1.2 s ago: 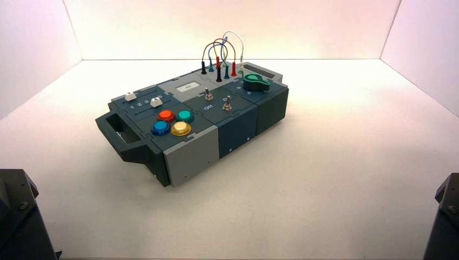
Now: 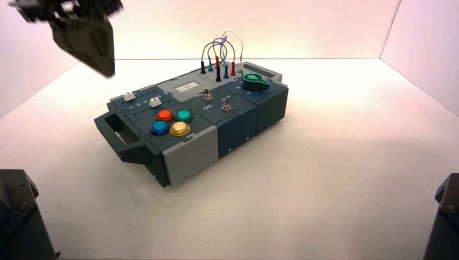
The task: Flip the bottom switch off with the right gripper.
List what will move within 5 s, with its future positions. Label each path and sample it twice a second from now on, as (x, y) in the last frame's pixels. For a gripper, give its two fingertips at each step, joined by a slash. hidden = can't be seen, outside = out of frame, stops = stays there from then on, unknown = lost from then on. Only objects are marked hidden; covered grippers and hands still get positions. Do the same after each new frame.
robot's left gripper: (111, 73)/(111, 73) (118, 109)/(118, 109) (122, 137)/(122, 137) (127, 137)/(127, 137) (130, 137)/(131, 137) (131, 138)/(132, 138) stops
robot's right gripper: outside outside outside outside outside (279, 58)/(280, 58) (262, 78)/(262, 78) (247, 81)/(247, 80) (233, 93)/(233, 93) (237, 94)/(237, 94) (235, 98)/(236, 98)

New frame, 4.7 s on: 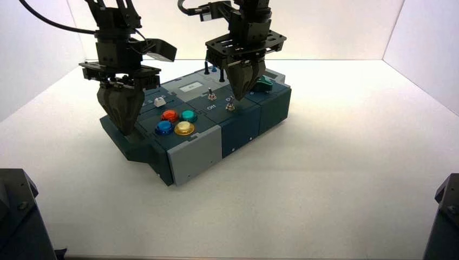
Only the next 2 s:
robot's left gripper: (134, 139)/(135, 139) (135, 139)/(135, 139) (134, 139)/(135, 139) (136, 137)/(136, 137) (145, 112)/(146, 112)
robot's right gripper: (237, 97)/(238, 97) (234, 99)/(234, 99) (227, 102)/(227, 102) (234, 95)/(235, 95) (251, 73)/(251, 72)

